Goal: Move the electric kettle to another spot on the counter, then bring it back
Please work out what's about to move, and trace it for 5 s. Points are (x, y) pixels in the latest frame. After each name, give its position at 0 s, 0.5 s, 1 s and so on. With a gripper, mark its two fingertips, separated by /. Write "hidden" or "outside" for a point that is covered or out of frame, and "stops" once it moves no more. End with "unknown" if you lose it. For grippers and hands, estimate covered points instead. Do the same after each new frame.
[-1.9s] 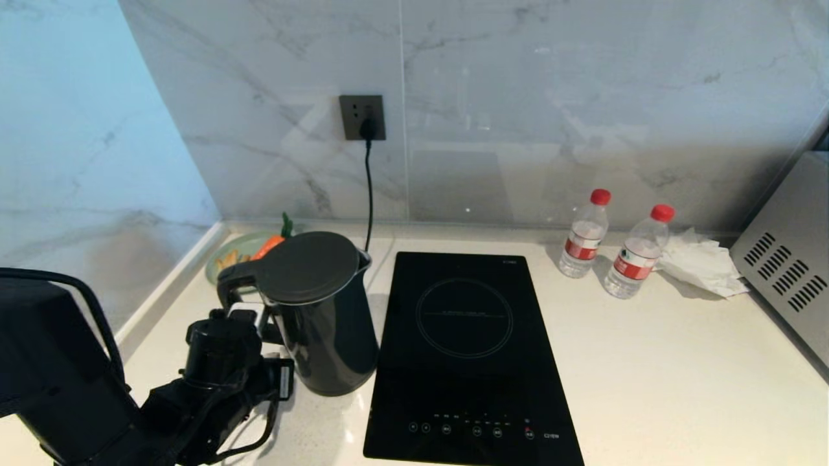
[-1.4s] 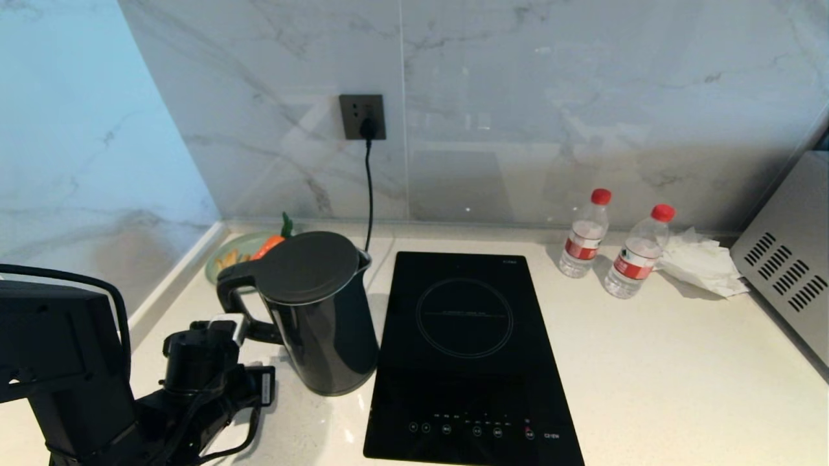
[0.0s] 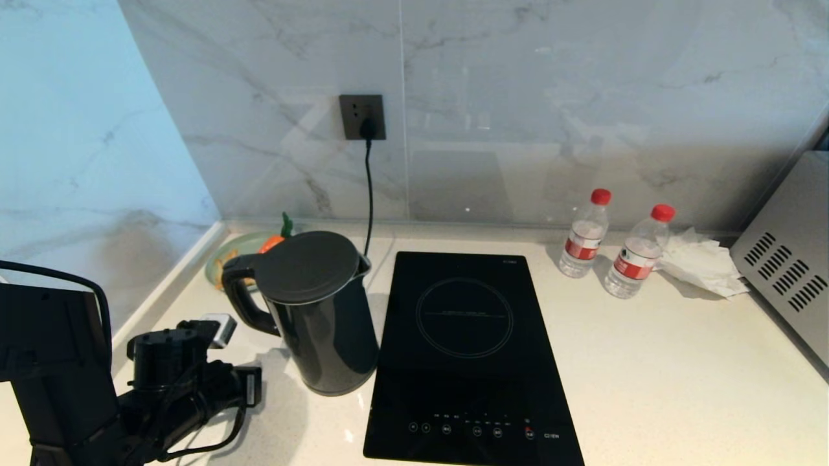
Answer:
black electric kettle: (315, 309) (315, 309) (315, 309) (315, 309) (315, 309) (315, 309) (315, 309) (314, 309) (304, 308) (294, 308) (283, 310)
robot's left gripper: (258, 362)/(260, 362) (240, 393)/(242, 393) (229, 350)/(231, 351) (206, 293)/(209, 293) (197, 310)/(200, 310) (207, 317)/(236, 319) (211, 301)/(261, 303) (211, 287)/(267, 287) (221, 288)/(253, 288) (225, 290)/(236, 290) (205, 305)/(218, 304)

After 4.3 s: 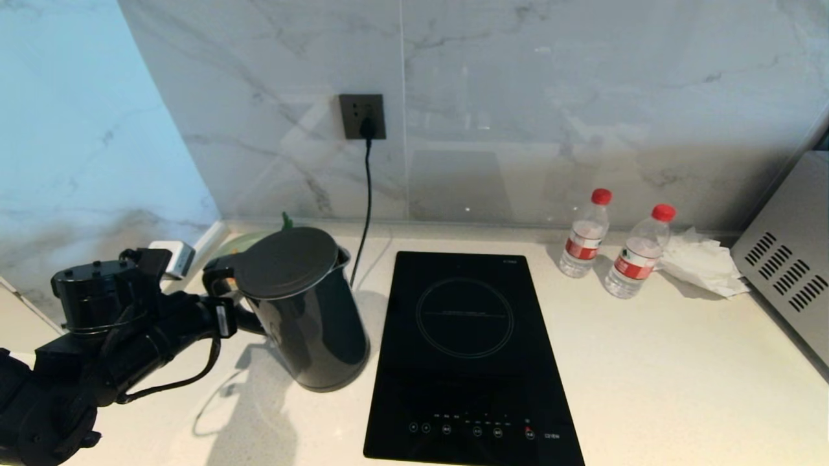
black electric kettle: (298, 307) (287, 309) (276, 311) (274, 308) (273, 306) (276, 306) (278, 307) (279, 308) (285, 305) (294, 304) (295, 304)
robot's left gripper: (228, 289)/(239, 289) (213, 296)/(225, 295) (202, 317)/(215, 317) (201, 323)/(214, 322) (191, 331)/(205, 329) (195, 328)/(210, 327) (189, 330)/(205, 328) (182, 331)/(199, 330) (202, 327)/(218, 326) (220, 339)/(236, 338) (224, 338)/(239, 337)

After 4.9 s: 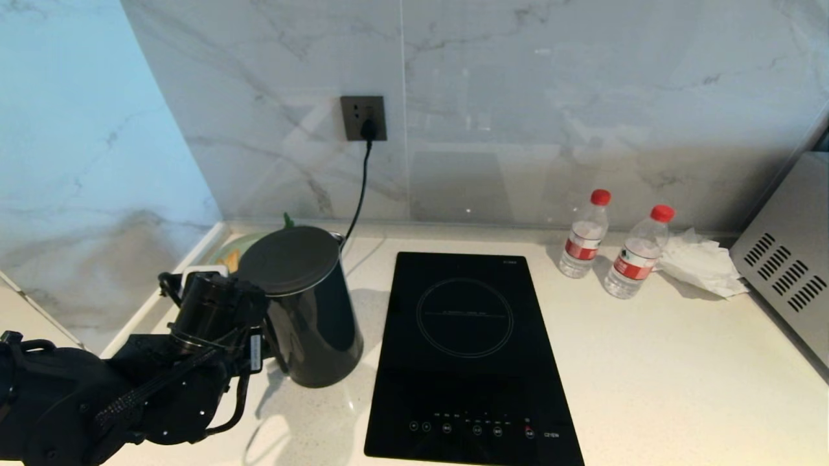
robot's left gripper: (224, 340)/(239, 338) (212, 340)/(250, 337) (188, 349)/(255, 343) (169, 393)/(249, 390) (212, 384)/(284, 387) (196, 379)/(265, 383) (182, 394)/(254, 394) (161, 427)/(233, 403) (170, 443)/(239, 413) (166, 421)/(236, 393) (162, 409)/(234, 383)

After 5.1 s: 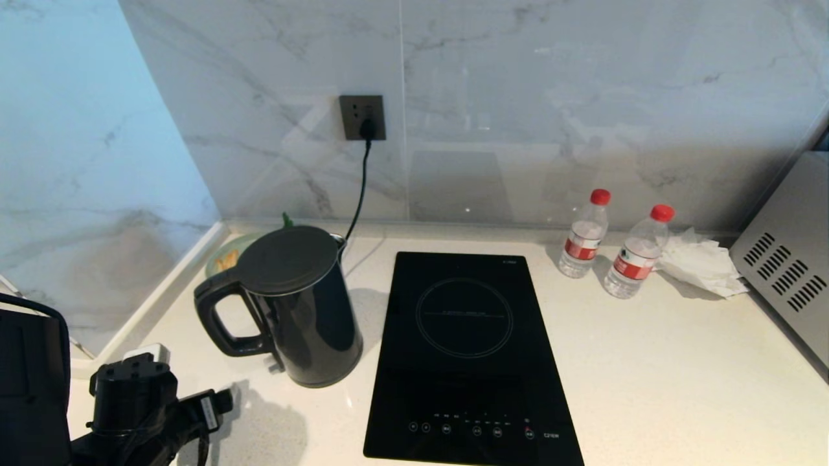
black electric kettle: (295, 304) (295, 304) (296, 301) (303, 278) stops
robot's left gripper: (162, 410)/(234, 386) (152, 404)/(228, 387) (151, 402)/(228, 385) (151, 401)/(227, 385) (154, 398)/(230, 382) (177, 385)/(249, 368) (189, 371)/(259, 354) (203, 361)/(270, 346) (214, 353)/(279, 339) (213, 348)/(277, 333) (210, 347)/(274, 330)

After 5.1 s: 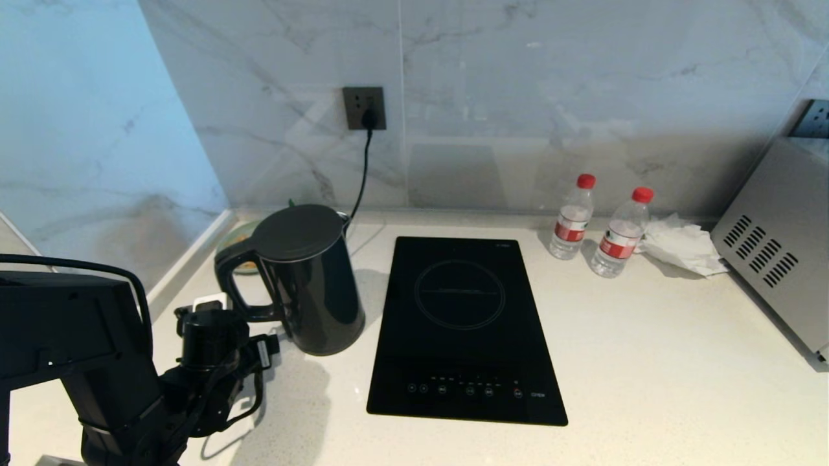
robot's left gripper: (210, 347)/(274, 331) (218, 353)/(281, 337) (210, 356)/(273, 339) (200, 352)/(265, 334) (209, 345)/(273, 328) (213, 341)/(276, 324) (215, 347)/(277, 330) (220, 354)/(282, 336) (213, 357)/(276, 338) (215, 358)/(278, 340) (222, 362)/(283, 345)

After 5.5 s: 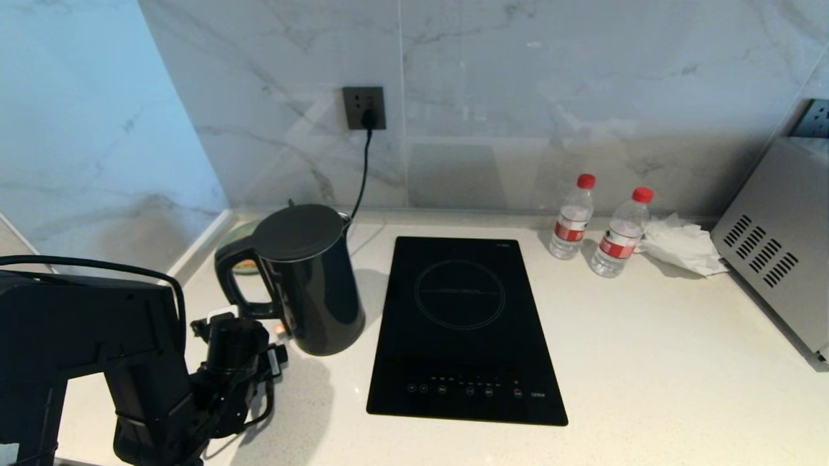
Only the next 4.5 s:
robot's left gripper: (220, 361)/(281, 342) (217, 364)/(277, 344) (209, 373)/(269, 348) (222, 368)/(280, 344) (223, 362)/(280, 338) (218, 359)/(275, 332) (213, 371)/(272, 345) (208, 389)/(271, 374) (212, 394)/(277, 392) (221, 372)/(286, 373)

